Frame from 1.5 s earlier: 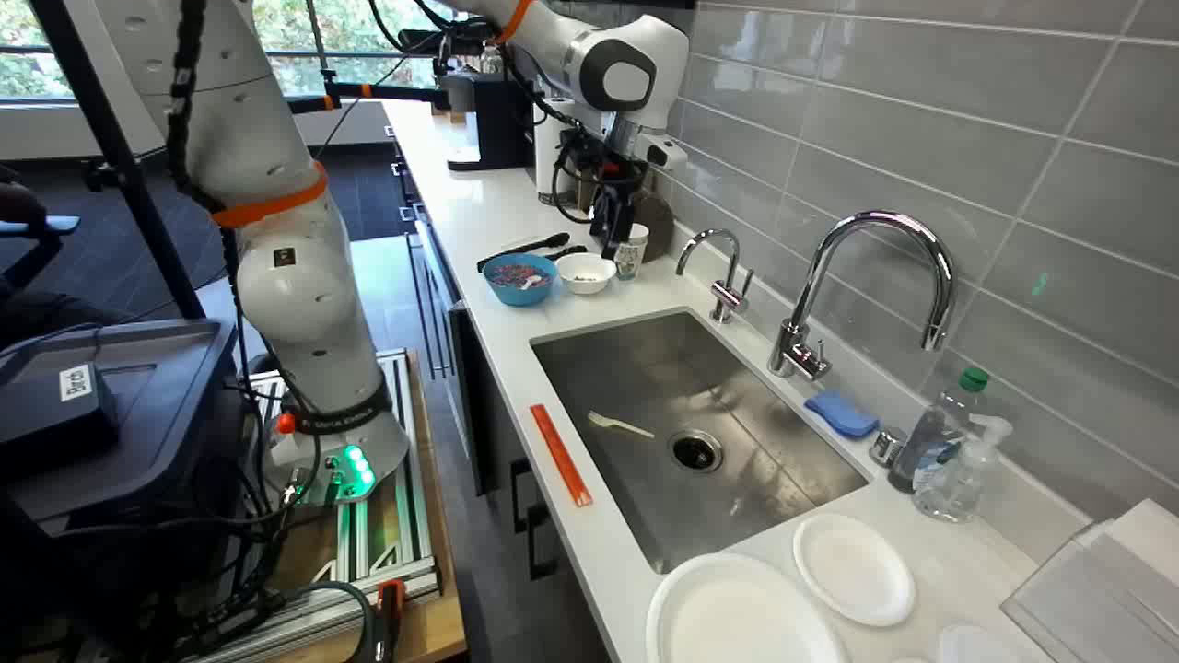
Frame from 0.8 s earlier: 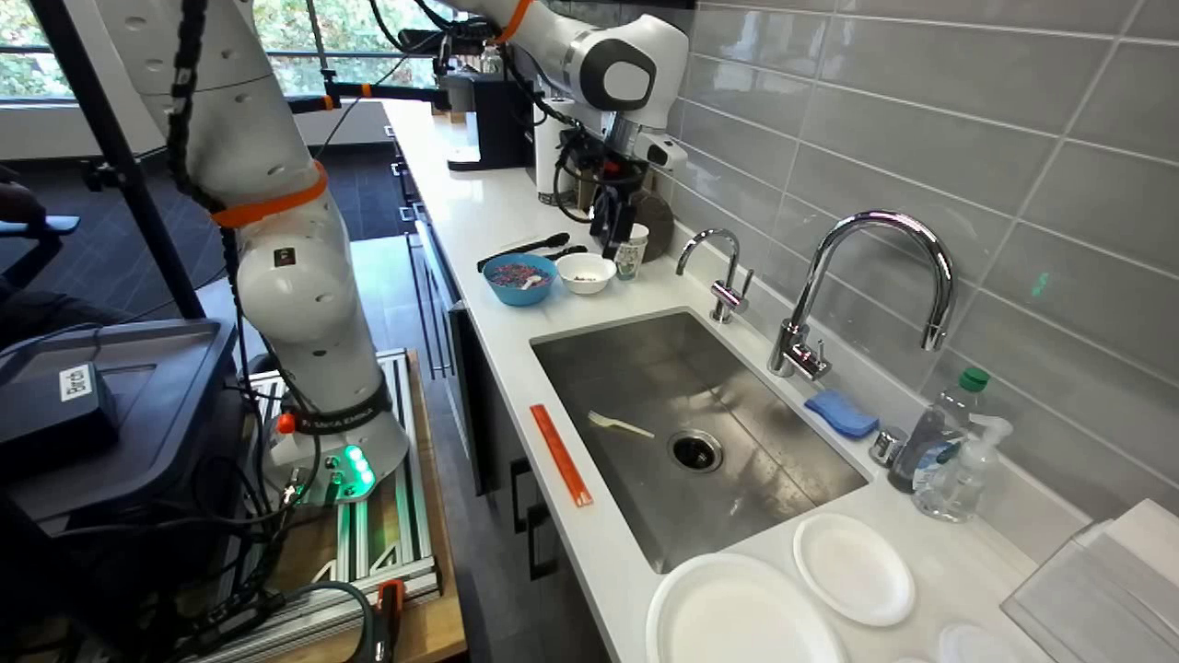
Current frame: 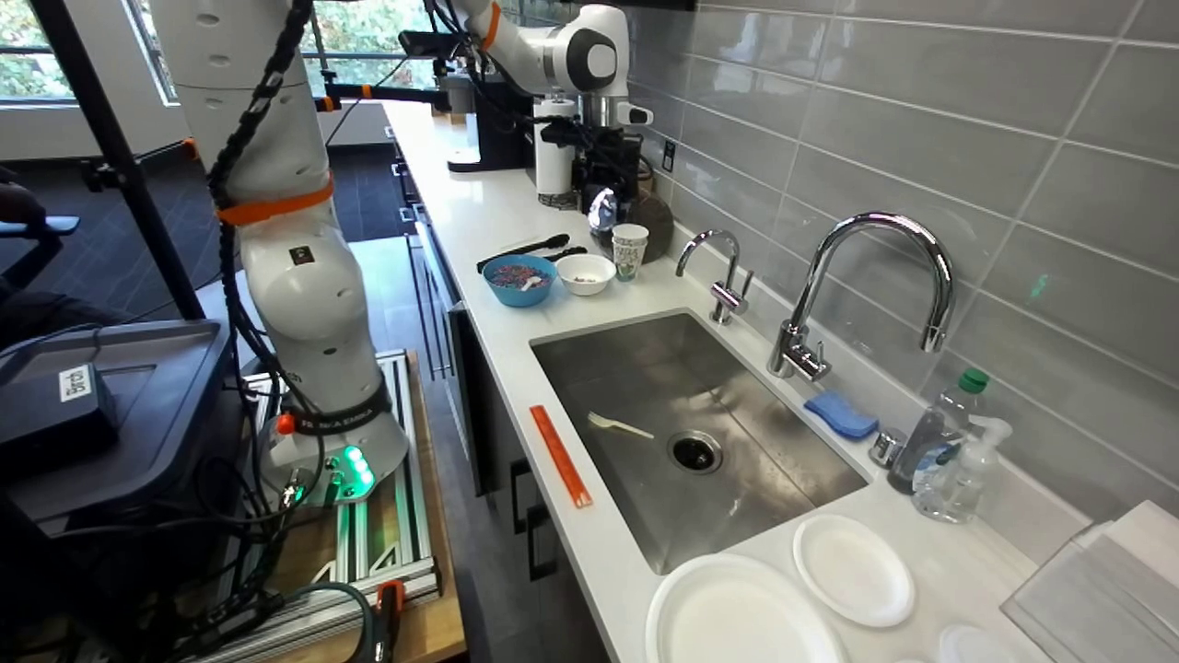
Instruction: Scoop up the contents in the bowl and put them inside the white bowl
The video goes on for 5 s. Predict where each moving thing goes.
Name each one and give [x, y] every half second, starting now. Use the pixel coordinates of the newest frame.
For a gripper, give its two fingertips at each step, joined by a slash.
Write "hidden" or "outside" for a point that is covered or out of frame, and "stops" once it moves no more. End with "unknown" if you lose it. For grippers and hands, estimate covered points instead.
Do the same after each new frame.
gripper: [621, 220]/[588, 213] [612, 214]/[575, 215] [613, 214]/[576, 215] [588, 214]/[550, 219] [570, 234]/[532, 240] [561, 247]/[524, 253] [542, 253]/[505, 255] [539, 253]/[501, 255] [539, 257]/[501, 258] [538, 266]/[501, 266] [541, 272]/[505, 272]

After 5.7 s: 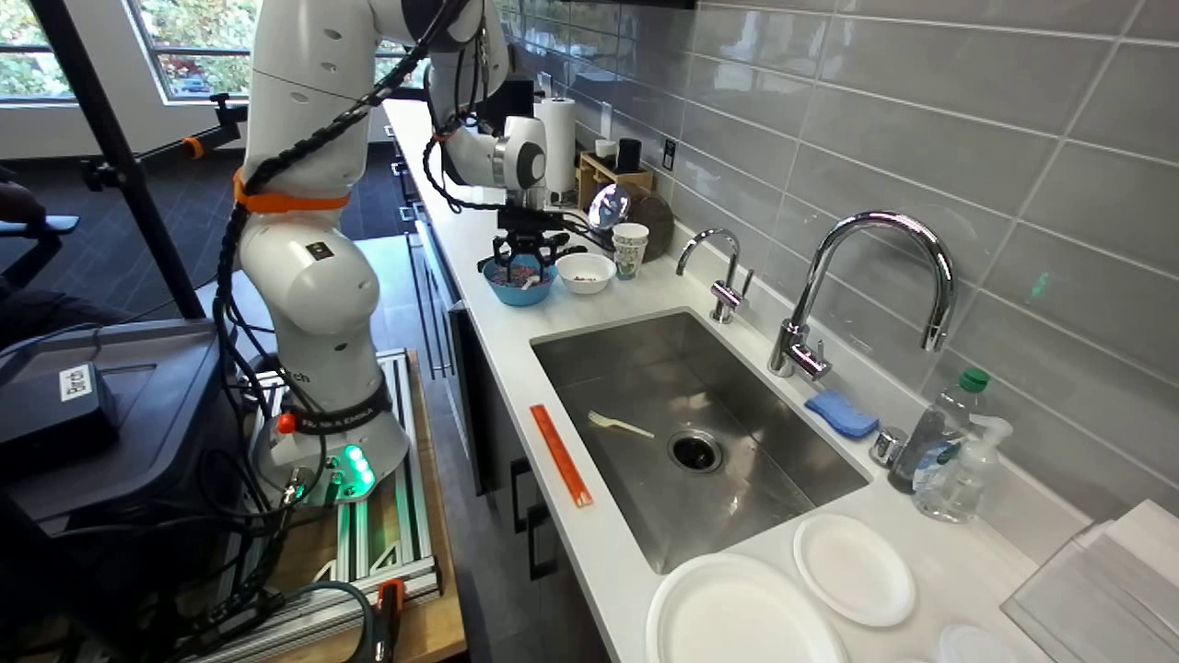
white plastic spoon: [531, 282] [530, 281] [529, 280] [525, 275] [519, 262] [520, 254] [520, 255] [518, 259] [520, 264] [526, 270] [528, 272]
gripper: [541, 280]/[511, 280] [535, 285]/[523, 285] [533, 282]/[528, 283] [529, 280]/[523, 280] [525, 266]/[519, 266] [526, 257]/[520, 257] [526, 260]/[520, 260] [523, 262]/[517, 262] [526, 268]/[520, 267] [532, 272]/[526, 272] [536, 273]/[530, 273]

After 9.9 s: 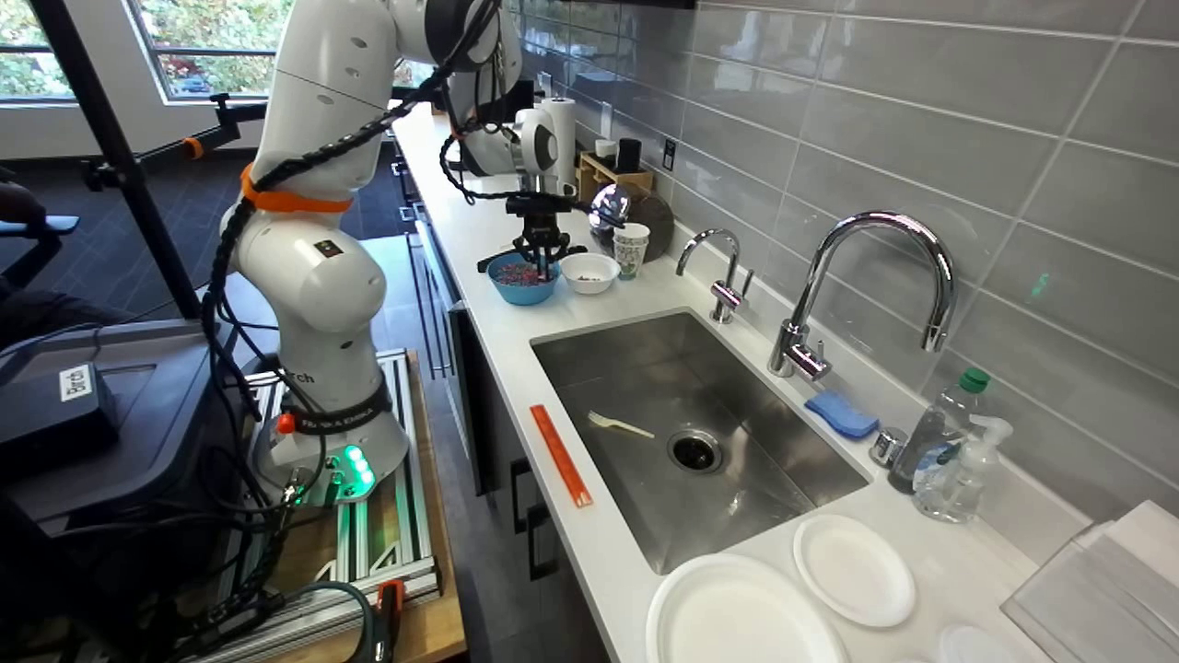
white plastic spoon: [543, 276] [542, 274] [541, 271] [538, 267] [542, 260] [557, 251] [573, 243] [589, 236] [607, 229] [618, 227] [627, 227]
gripper: [548, 278]/[543, 278] [548, 276]/[542, 276] [545, 274]/[540, 274] [544, 270]/[538, 270] [545, 262]/[540, 263] [558, 253]/[552, 253] [574, 241]/[569, 242] [588, 230]/[583, 231] [604, 224]/[598, 225] [620, 221]/[614, 222] [630, 224]/[625, 225]

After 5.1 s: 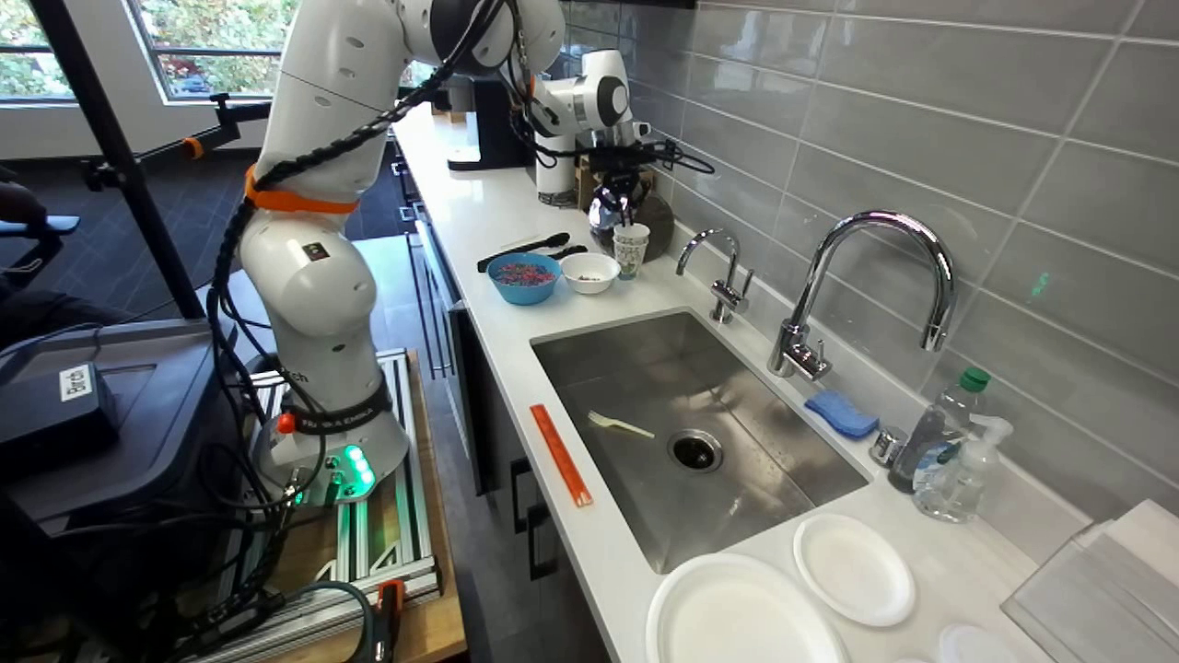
white plastic spoon: [628, 227] [628, 224] [628, 221] [630, 220] [632, 219] [632, 219] [634, 217] [636, 215] [637, 210] stops
gripper: [631, 224]/[626, 225] [632, 224]/[627, 225] [632, 221]/[627, 222] [636, 220]/[630, 221] [638, 218]/[633, 219] [640, 216]/[635, 217] [640, 213]/[635, 215] [641, 212]/[636, 214] [643, 209]/[638, 211] [642, 204]/[638, 207] [645, 199]/[640, 202]

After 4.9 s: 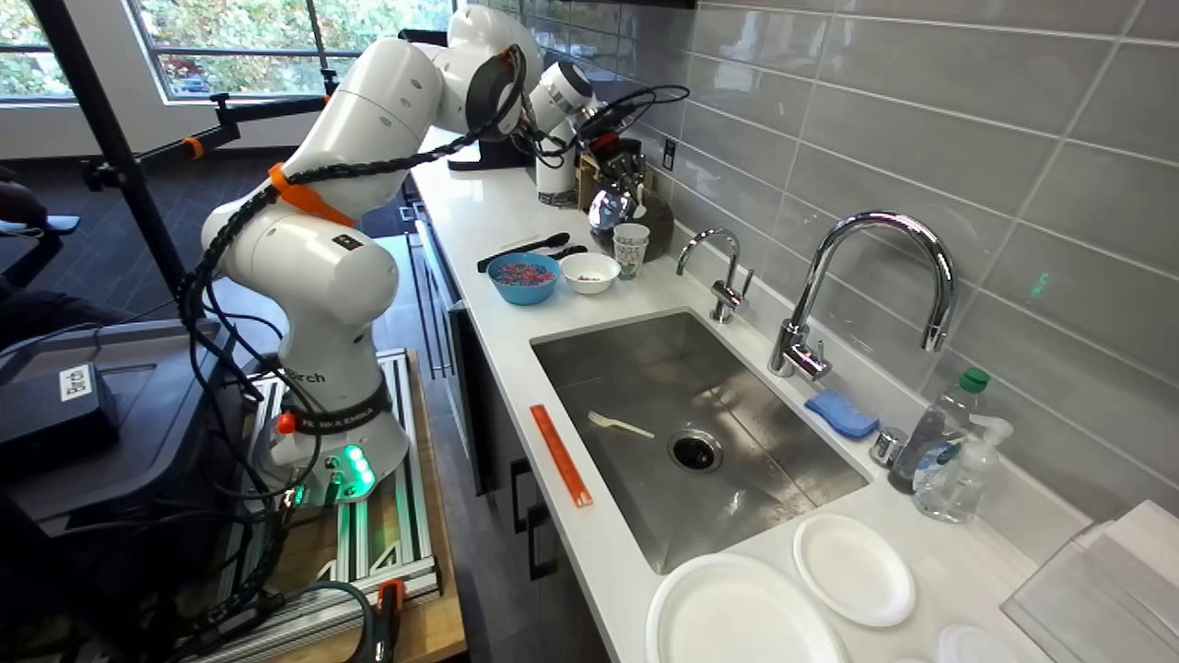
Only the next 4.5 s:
white plastic spoon: [639, 204] [639, 202] [639, 199] [636, 198] [626, 193] [601, 196] [573, 212] [560, 235] [547, 258] [536, 276]
gripper: [644, 200]/[640, 203] [645, 195]/[641, 198] [645, 191]/[641, 195] [645, 191]/[641, 194] [633, 188]/[629, 191] [611, 194]/[606, 196] [581, 218]/[575, 219] [557, 247]/[552, 248] [543, 272]/[538, 272] [537, 278]/[532, 278]

